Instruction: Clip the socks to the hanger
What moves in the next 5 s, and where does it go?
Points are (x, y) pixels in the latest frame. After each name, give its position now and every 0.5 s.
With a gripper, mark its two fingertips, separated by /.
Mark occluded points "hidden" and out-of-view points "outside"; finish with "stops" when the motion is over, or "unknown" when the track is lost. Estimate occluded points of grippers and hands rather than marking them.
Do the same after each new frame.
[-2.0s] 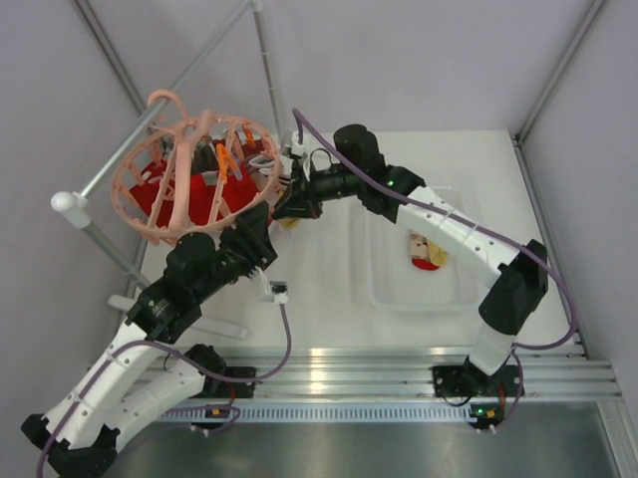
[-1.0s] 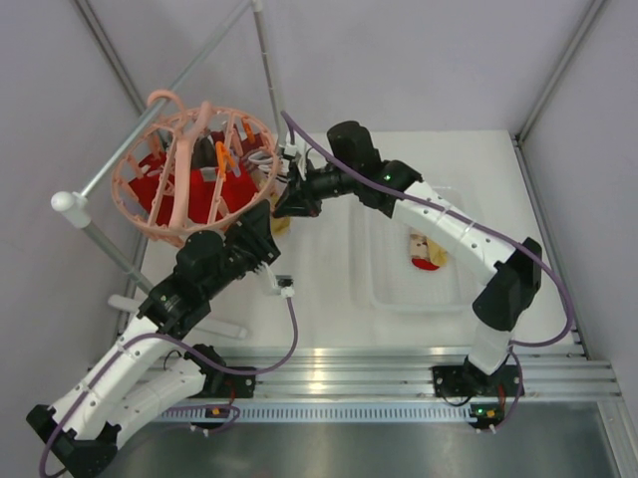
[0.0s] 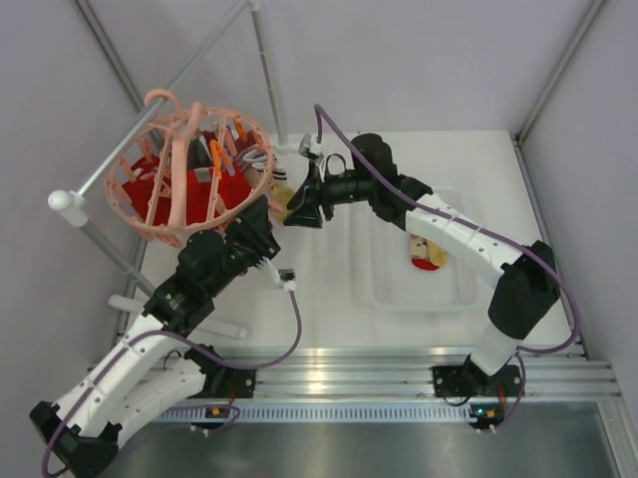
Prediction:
yellow sock: (282, 202) (283, 204) (283, 205) (279, 209) (279, 211) (277, 212) stops
yellow sock: (436, 246) (436, 246) (436, 246) (436, 246) (436, 246) (436, 246) (429, 240) (404, 238) (407, 240) (415, 253) (413, 254)
robot's right gripper: (284, 220)/(287, 207) (276, 210)/(278, 196) (368, 209)/(377, 193) (441, 237)/(454, 234) (436, 244)/(446, 242) (428, 251)/(435, 249) (426, 241)/(427, 241) (402, 229)/(402, 229) (409, 239)/(409, 239) (429, 233)/(429, 234) (398, 240)/(399, 240)

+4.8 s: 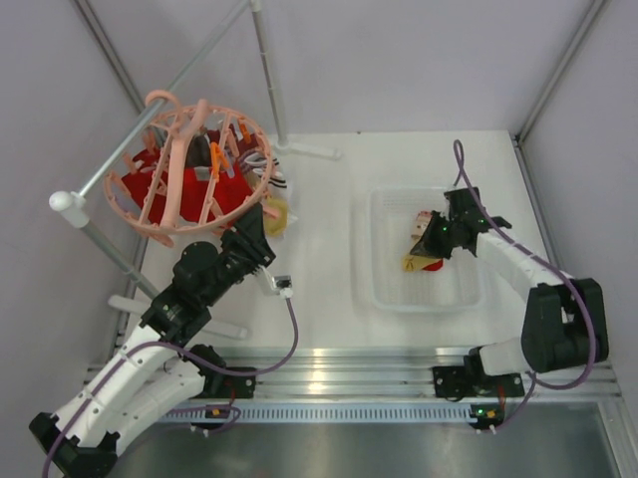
yellow sock: (419, 260) (407, 246) (401, 240) (400, 241) (398, 240) (391, 232) (350, 222) (313, 220) (303, 221) (294, 222) (291, 222)
robot's right gripper: (412, 251)/(413, 251) (379, 216)/(392, 224) (391, 231)/(400, 221) (397, 248)/(402, 233) (398, 247)/(400, 241) (390, 238)/(391, 237) (351, 216)/(351, 215) (310, 219)/(311, 218) (295, 222)/(296, 221) (289, 221)/(290, 220) (286, 219)/(286, 218)

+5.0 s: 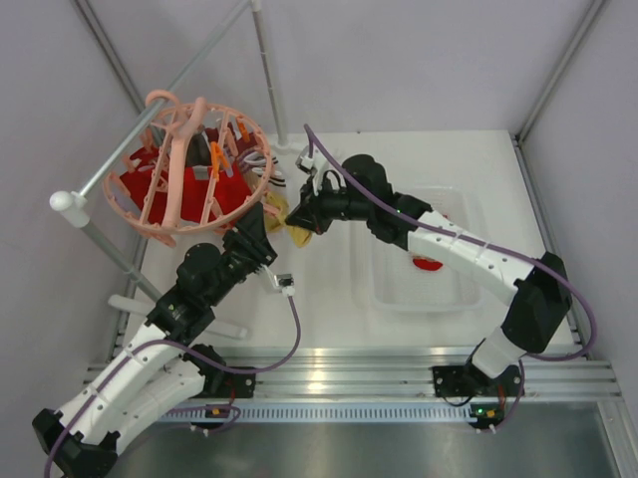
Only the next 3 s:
yellow sock: (273, 212) (272, 212) (266, 197) (260, 182) (278, 184) (273, 187) (269, 189)
yellow sock: (291, 222) (288, 221) (281, 208) (273, 195) (288, 197) (282, 194) (278, 192)
robot's left gripper: (262, 206)/(260, 209) (262, 206)/(260, 209) (266, 206)/(258, 218) (263, 221)/(260, 238) (286, 217)/(294, 255) (347, 200)/(362, 237) unknown
robot's right gripper: (286, 220)/(287, 219) (282, 220)/(282, 219) (287, 214)/(287, 213) (306, 193)/(310, 189) (357, 188)/(385, 167) (420, 223)/(453, 205) unknown

